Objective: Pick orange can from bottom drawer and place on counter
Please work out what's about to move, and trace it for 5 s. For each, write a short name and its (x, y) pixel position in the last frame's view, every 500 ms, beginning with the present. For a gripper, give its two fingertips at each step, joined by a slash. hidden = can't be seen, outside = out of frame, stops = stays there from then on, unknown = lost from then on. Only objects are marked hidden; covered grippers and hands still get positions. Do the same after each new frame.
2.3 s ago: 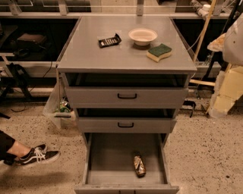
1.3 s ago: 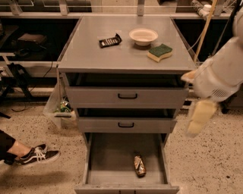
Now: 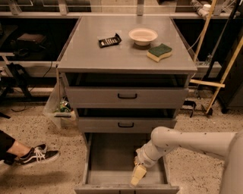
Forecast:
robot gripper with yellow fingers: (133, 185)/(135, 166) (130, 183)/(135, 164) (130, 179)/(135, 163) (129, 175)/(135, 161) (130, 167)/(137, 158) (131, 162)/(139, 155) (129, 160)/(136, 154) (129, 157)/(136, 152) (129, 158)/(136, 154) (132, 163)/(138, 159) (133, 165)/(138, 162)

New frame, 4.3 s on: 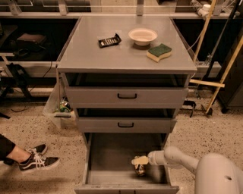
crumpled orange can: (139, 166) (139, 166) (139, 166) (139, 166) (139, 166) (136, 166) (144, 160) (159, 148) (183, 136) (205, 128) (215, 122)
robot gripper with yellow fingers: (132, 162)/(138, 158) (133, 164)/(138, 161) (130, 165)/(136, 163) (129, 166)/(134, 164) (132, 166)/(135, 165) (134, 166)/(136, 165) (142, 159)/(144, 158) (157, 148)/(159, 147) (181, 137)/(184, 133) (204, 130)/(207, 124) (214, 124)/(216, 116)

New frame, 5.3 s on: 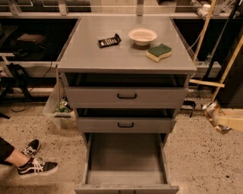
crumpled orange can: (217, 117) (216, 75) (204, 47) (185, 30) (167, 23) (157, 31) (152, 48) (153, 48) (152, 48) (150, 51) (147, 53)
robot gripper with yellow fingers: (216, 120)/(219, 112) (215, 78)/(218, 67) (202, 50)/(206, 38) (183, 33)/(188, 21) (163, 26)/(168, 16) (154, 35)/(158, 26) (147, 53)/(150, 42) (148, 52)/(151, 42) (148, 52)/(151, 42) (148, 58)/(151, 43) (148, 63)/(151, 44)

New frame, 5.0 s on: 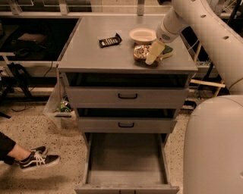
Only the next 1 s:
crumpled orange can: (147, 53) (148, 60) (147, 60)
robot gripper with yellow fingers: (148, 63)/(151, 44) (167, 48)/(169, 31) (207, 22)/(207, 6)

